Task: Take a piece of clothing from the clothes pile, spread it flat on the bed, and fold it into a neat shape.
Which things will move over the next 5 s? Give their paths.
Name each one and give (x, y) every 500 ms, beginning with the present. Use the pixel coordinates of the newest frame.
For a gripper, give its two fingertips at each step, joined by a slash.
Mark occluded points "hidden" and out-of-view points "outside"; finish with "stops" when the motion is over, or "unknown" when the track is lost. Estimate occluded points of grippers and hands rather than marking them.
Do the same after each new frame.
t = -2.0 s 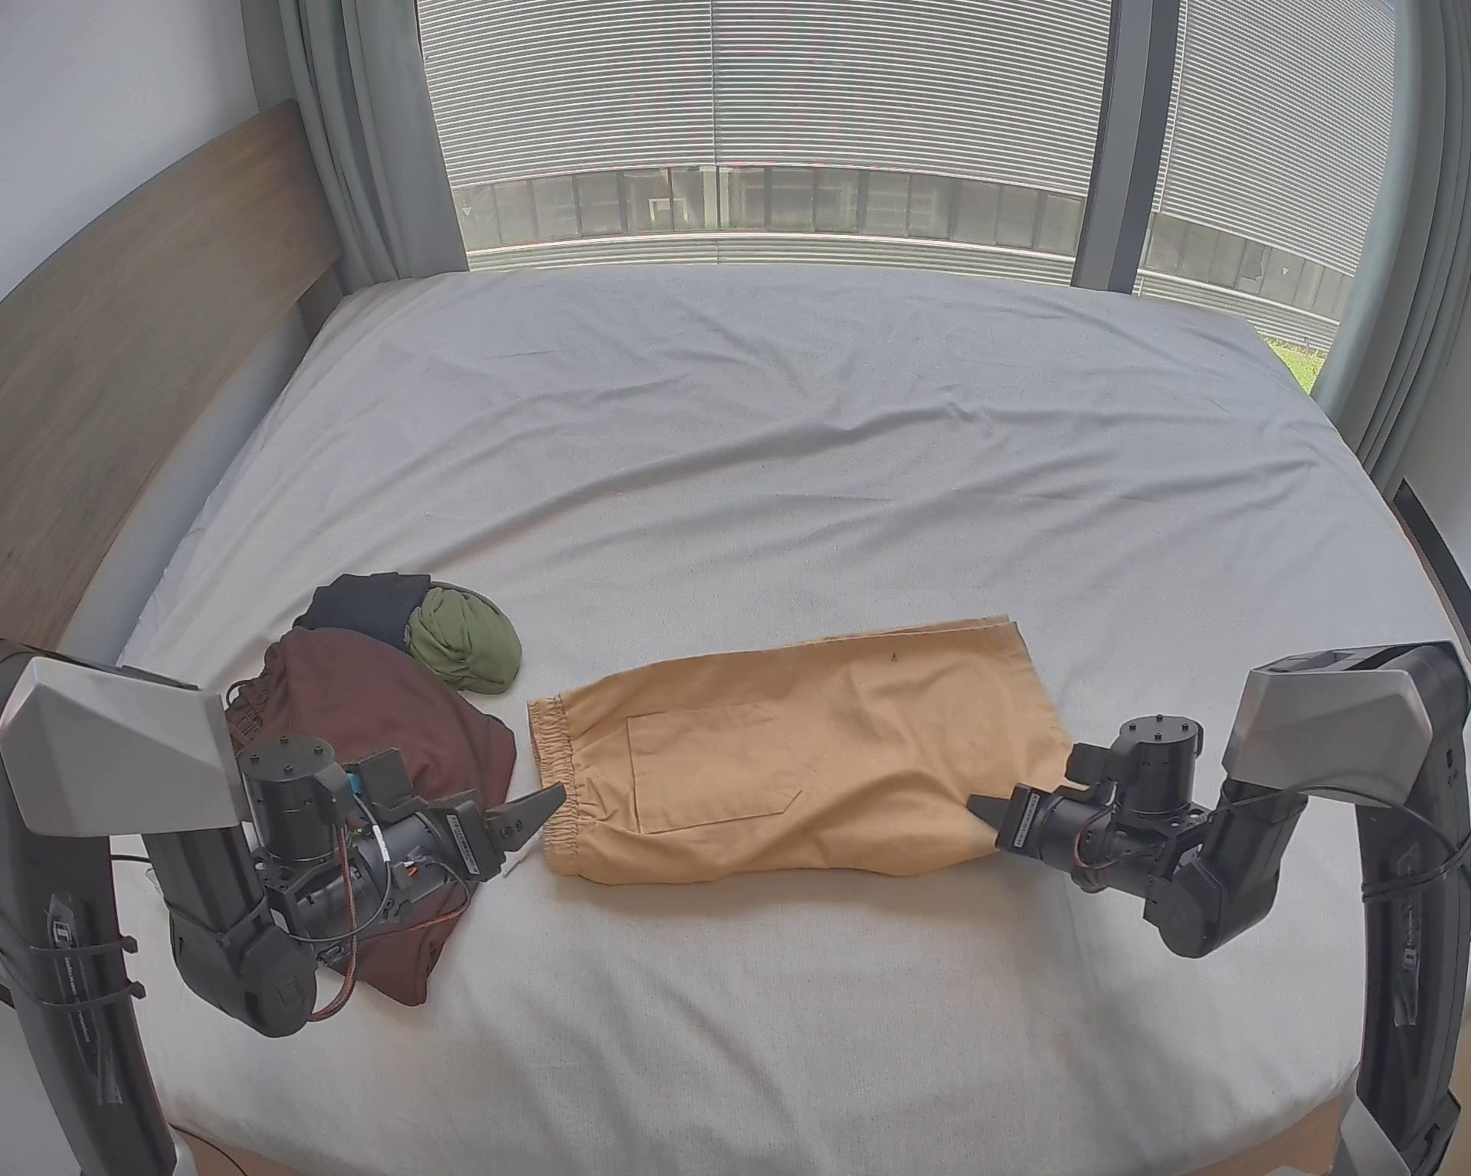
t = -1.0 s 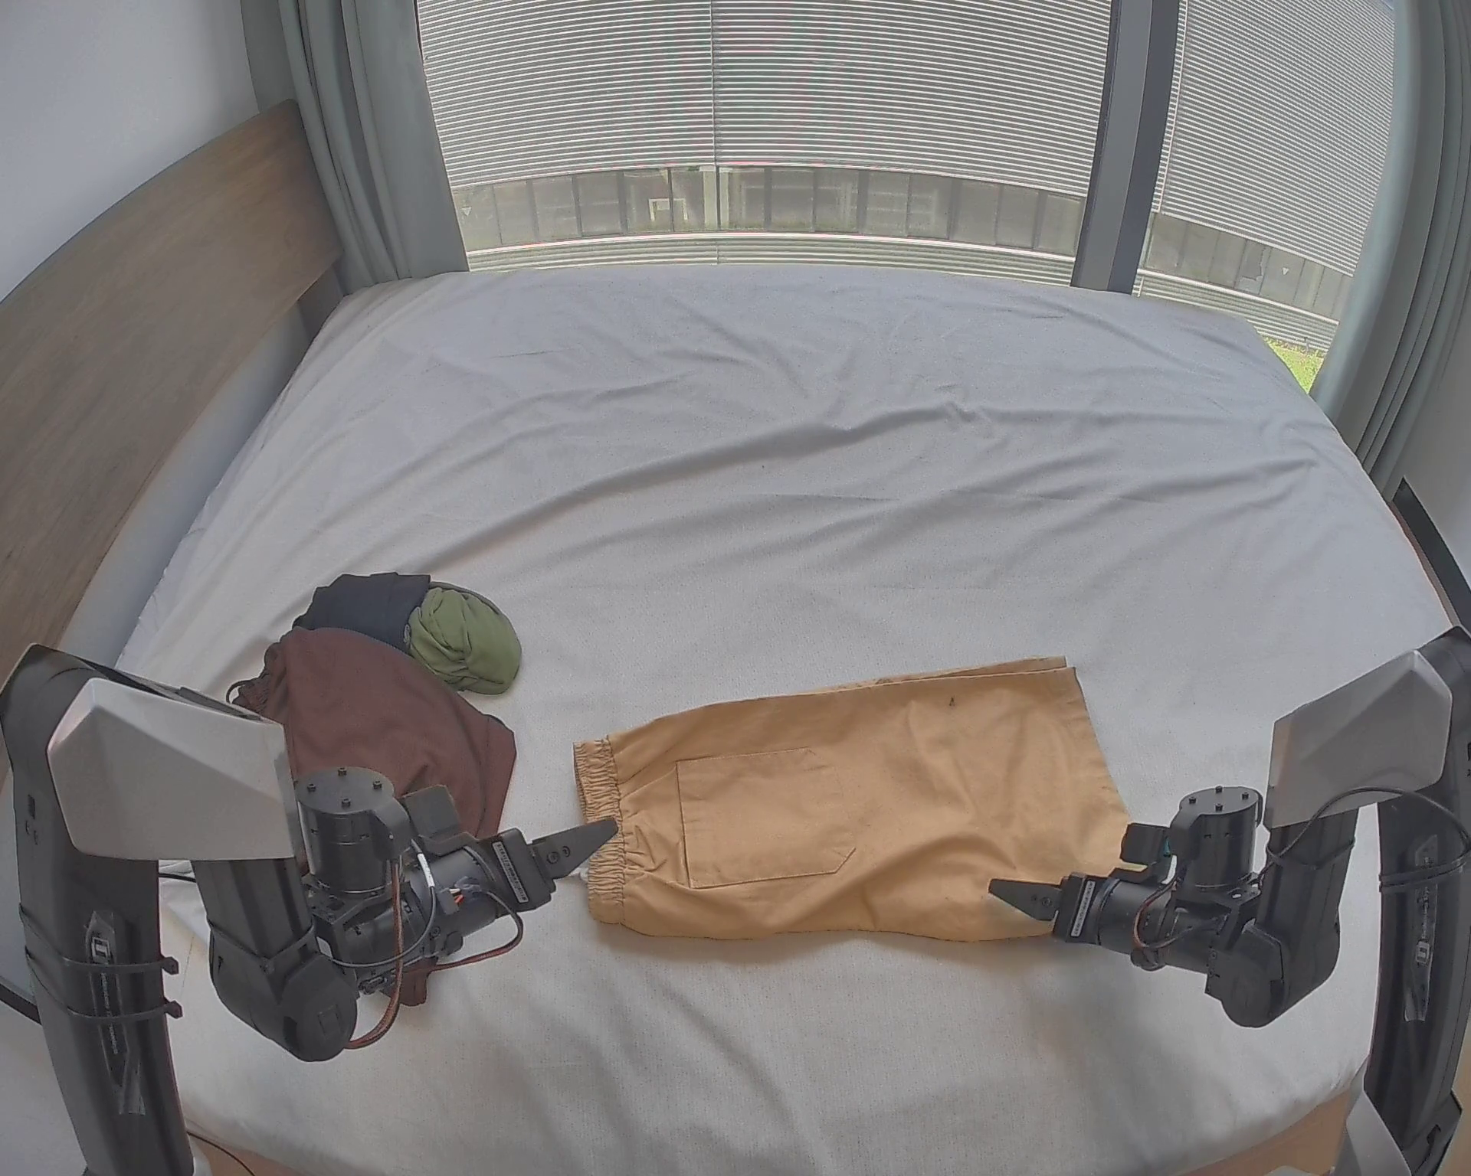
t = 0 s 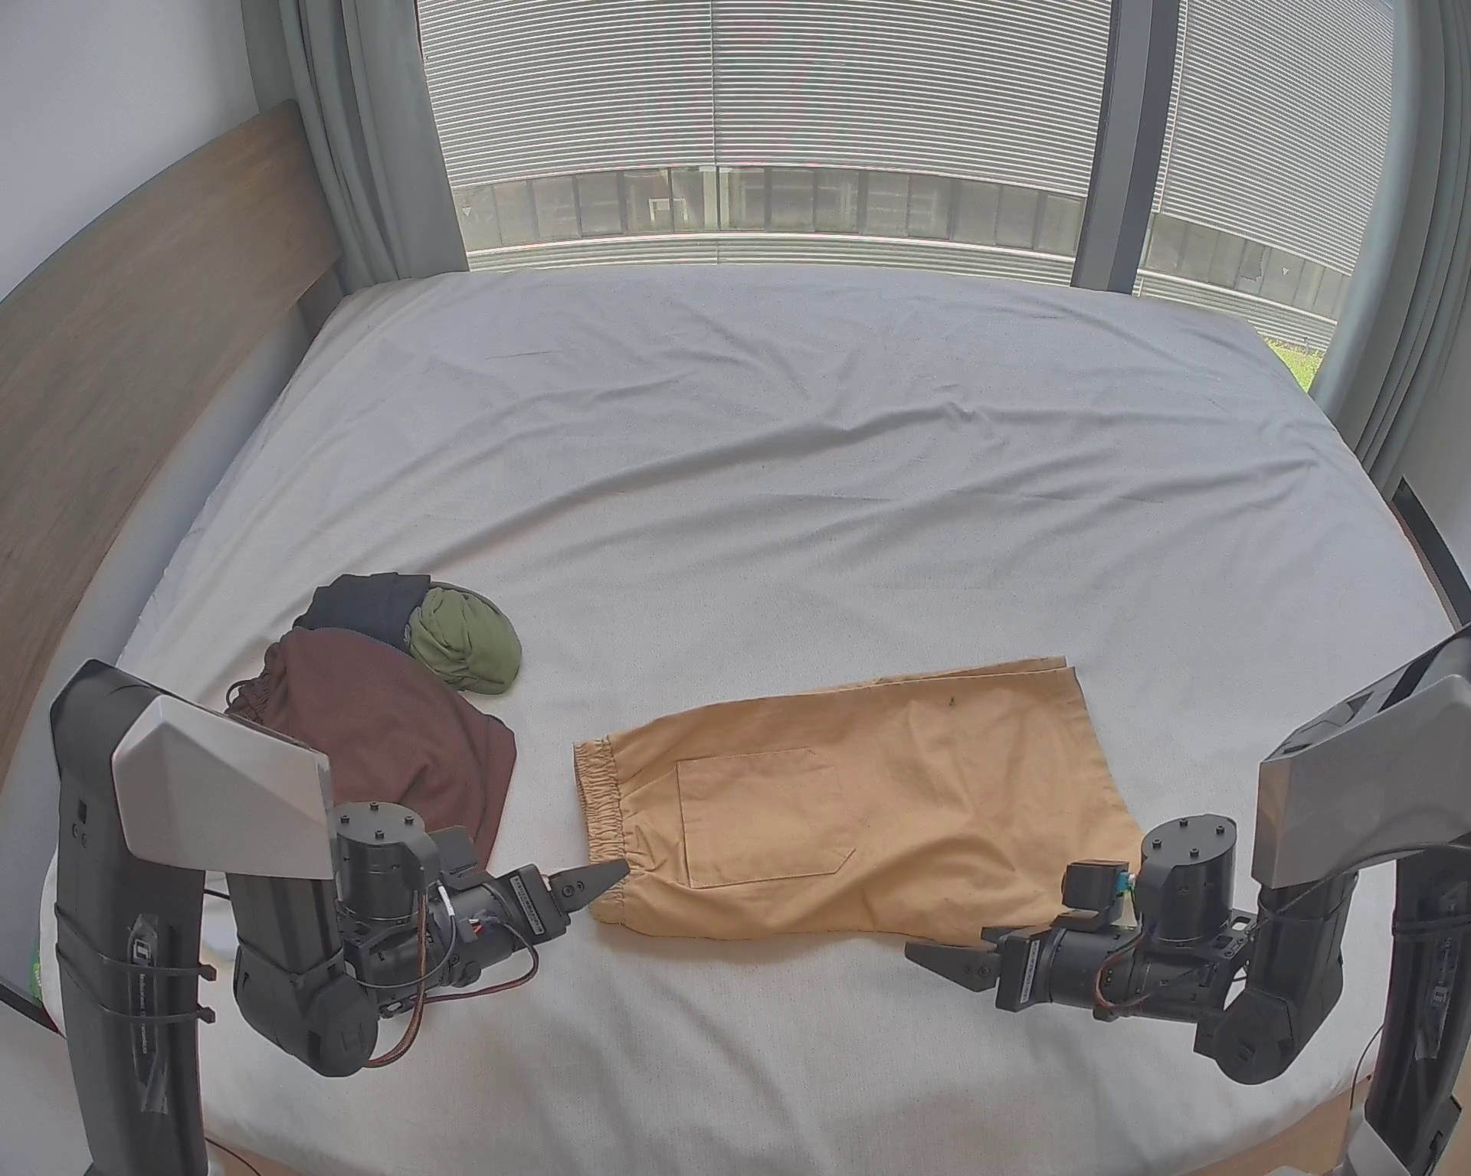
tan shorts: (860, 811) (860, 811) (860, 811) (860, 811) (860, 809) (860, 807) (828, 817) (780, 831) (745, 840) (720, 848) (735, 854)
robot's left gripper: (551, 892)/(623, 865) (576, 910)/(647, 881) (598, 895)/(668, 859) (625, 864)/(689, 821) (629, 861)/(692, 817) (652, 833)/(663, 823) (599, 838)/(613, 831) (539, 832)/(552, 825) (481, 835)/(494, 829) (455, 837)/(468, 831) (504, 826)/(518, 822)
robot's right gripper: (912, 943)/(987, 927) (881, 871)/(956, 860) (892, 846)/(966, 837) (898, 829)/(971, 822) (900, 822)/(973, 814) (900, 821)/(973, 813) (904, 818)/(977, 811) (900, 826)/(973, 818) (892, 834)/(965, 825) stops

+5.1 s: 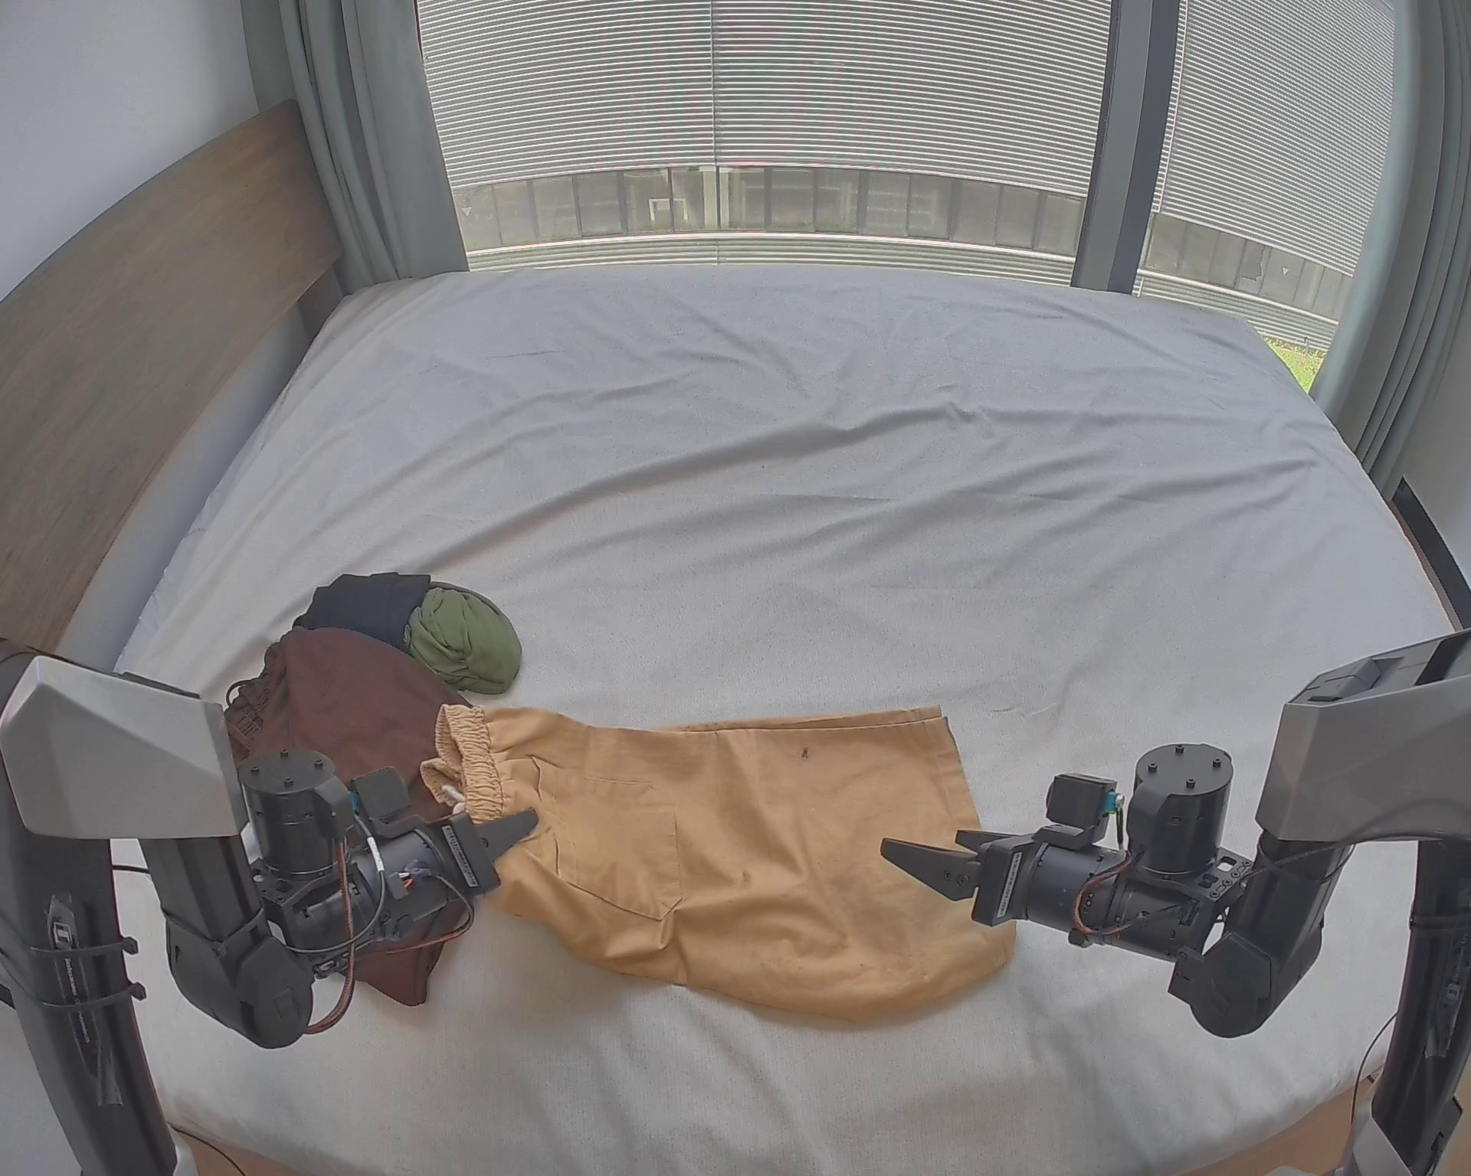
tan shorts: (740, 854) (775, 852) (807, 852) (823, 852) (834, 854) (846, 858) (852, 862) stops
robot's left gripper: (516, 819)/(531, 815) (614, 792)/(630, 790) (722, 785)/(737, 782) (774, 809)/(791, 806) (835, 822)/(852, 820) (894, 845)/(912, 843) (904, 844)/(922, 842) (856, 843)/(947, 838) (773, 819)/(864, 810) (635, 785)/(713, 771) (596, 786)/(669, 770)
robot's right gripper: (887, 840)/(960, 830) (903, 815)/(975, 807) (917, 798)/(986, 792) (933, 777)/(1000, 773) (940, 766)/(1006, 764) (952, 740)/(1017, 741) (958, 731)/(1023, 733) (957, 736)/(1022, 738) (946, 762)/(1012, 763) (956, 786)/(1021, 790) (955, 803)/(998, 806)

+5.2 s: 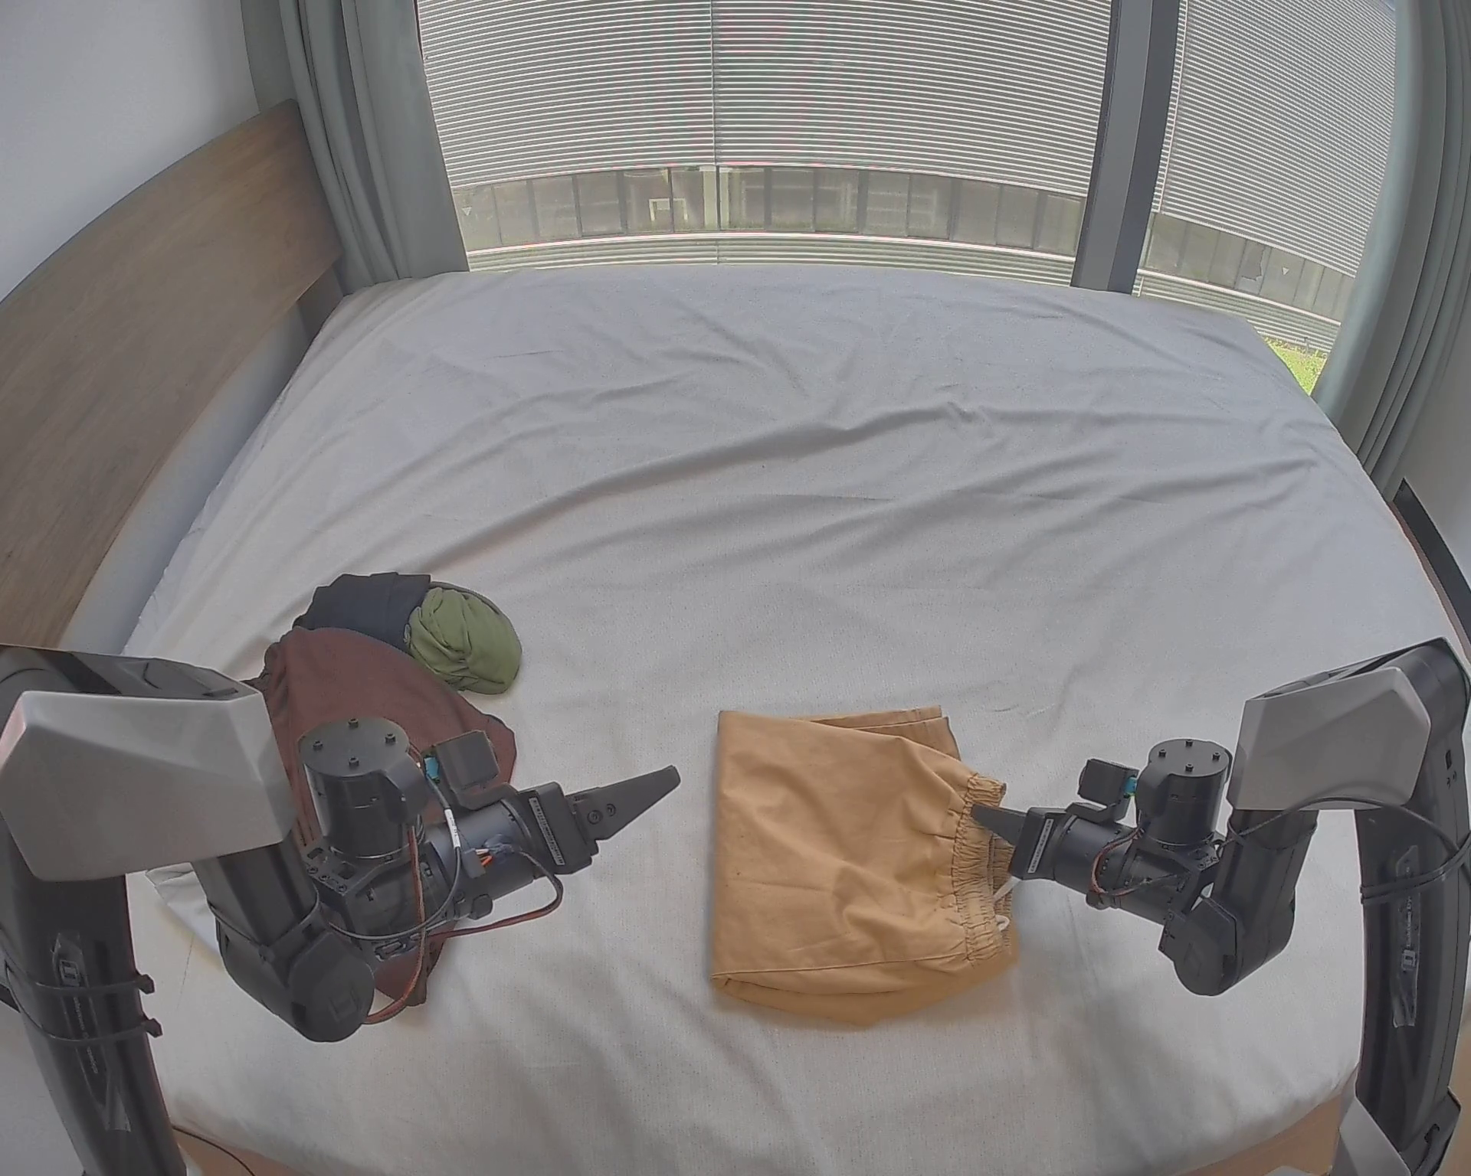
tan shorts: (857, 864) (862, 864) (862, 864) (862, 864) (862, 864) (862, 864) (860, 864) (857, 861) (848, 854) (842, 846) (836, 832)
robot's left gripper: (598, 789)/(671, 774) (601, 803)/(674, 789) (602, 800)/(673, 785) (606, 802)/(673, 777) (605, 792)/(672, 766) (603, 790)/(670, 764) (604, 791)/(671, 765) (598, 786)/(666, 762) (587, 781)/(657, 760) (579, 780)/(651, 765) (540, 777)/(623, 797)
robot's right gripper: (978, 804)/(983, 804) (1000, 800)/(1005, 801) (970, 817)/(1034, 820) (979, 870)/(1049, 869) (953, 904)/(1024, 907) (922, 917)/(993, 923) (912, 921)/(979, 931) (937, 917)/(954, 919) (918, 885)/(933, 887) (902, 876)/(916, 877) (895, 832)/(908, 832)

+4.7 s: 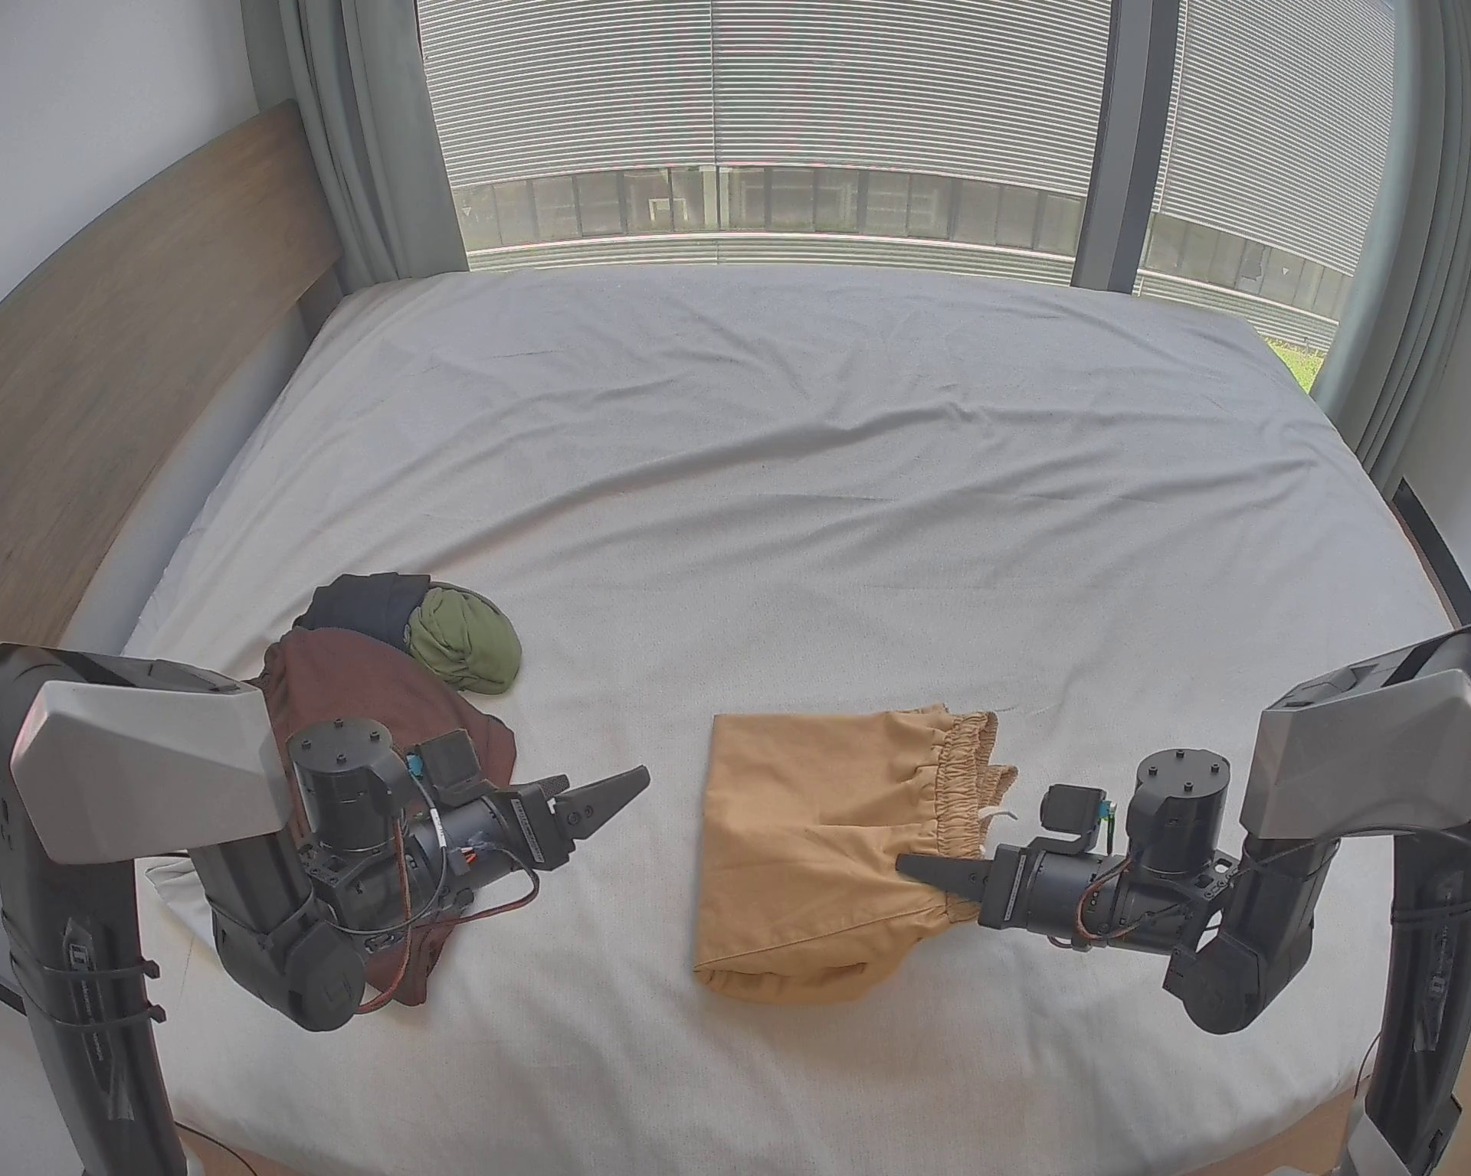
tan shorts: (839, 843) (834, 825) (827, 786) (830, 754) (830, 728) (821, 675) (814, 637) (795, 629) (772, 664) (781, 691) (797, 708)
robot's left gripper: (566, 777)/(642, 773) (529, 776)/(613, 800) (528, 778)/(612, 802) (528, 779)/(612, 803) (526, 779)/(610, 803) (525, 778)/(608, 801) (524, 777)/(608, 801) (524, 778)/(608, 801) (522, 786)/(604, 809) stops
robot's right gripper: (902, 856)/(916, 856) (894, 810)/(907, 810) (884, 742)/(896, 744) (884, 698)/(895, 702) (884, 669)/(895, 674) (878, 598)/(889, 606) (867, 551)/(879, 560) (834, 525)/(847, 535) (799, 557)/(812, 563) (843, 688)/(857, 692) (872, 716)/(889, 720)

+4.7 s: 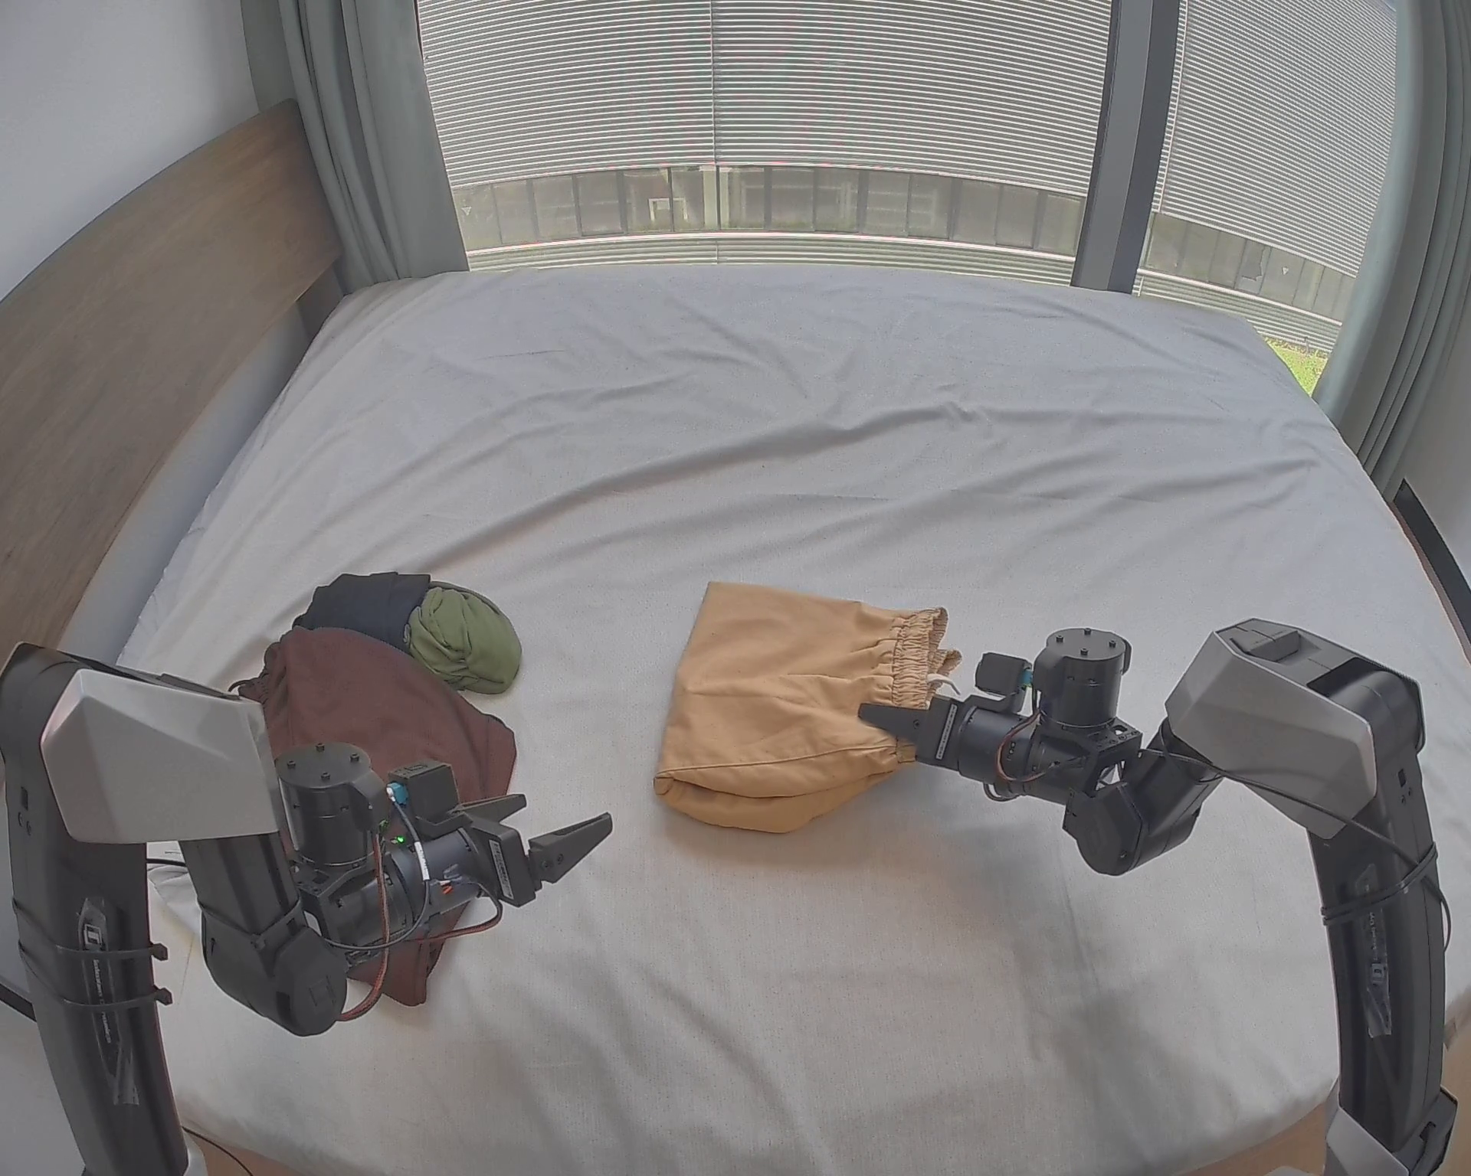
robot's left gripper: (523, 797)/(605, 819) (524, 796)/(605, 818) (524, 790)/(606, 812) (517, 784)/(599, 804) (513, 774)/(595, 794) (489, 714)/(571, 734) (422, 739)/(499, 787) (328, 793)/(395, 866) (249, 892)/(306, 998) (214, 1031)/(280, 1173) (141, 1007)/(226, 1124)
robot's right gripper: (865, 703)/(879, 707) (866, 714)/(915, 726) (940, 630)/(991, 650) (866, 679)/(922, 691) (858, 724)/(917, 733) (915, 626)/(974, 640) (1094, 723)/(1149, 702) (1252, 792)/(1282, 735) (1377, 863)/(1390, 778) (1410, 1009)/(1435, 895) (1398, 970)/(1459, 902)

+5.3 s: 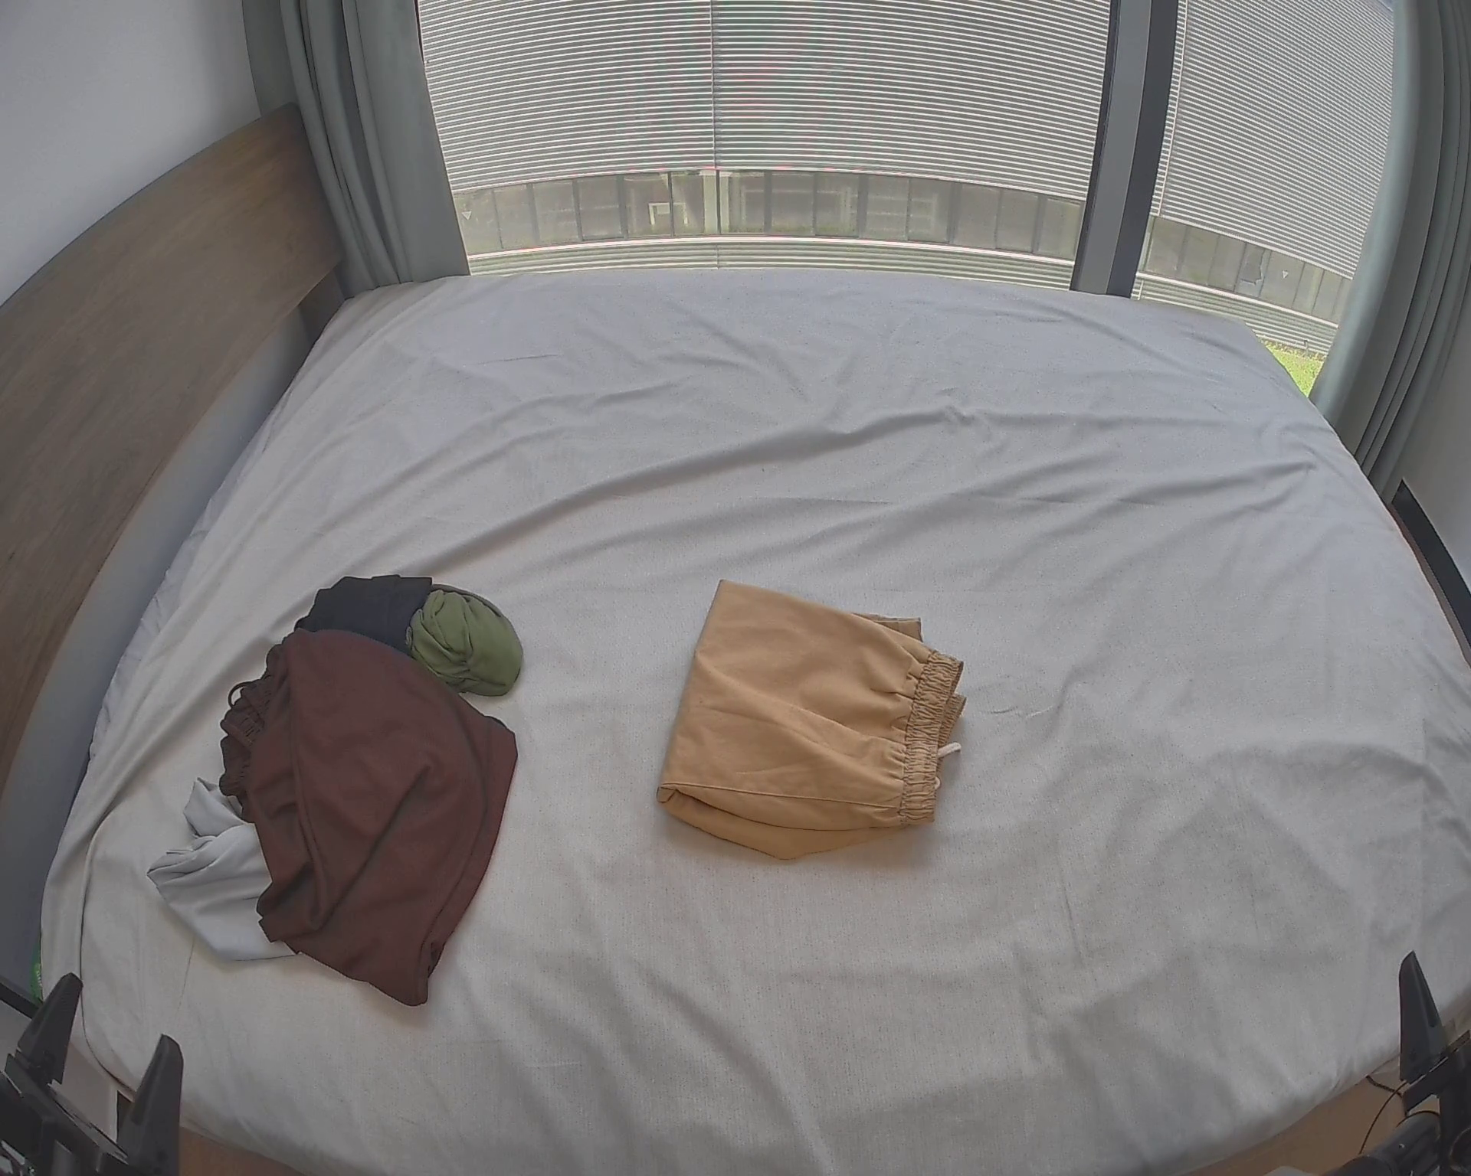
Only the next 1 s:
robot's right gripper: (1416, 948)/outside (1419, 948)/outside (1386, 982)/(1462, 935)

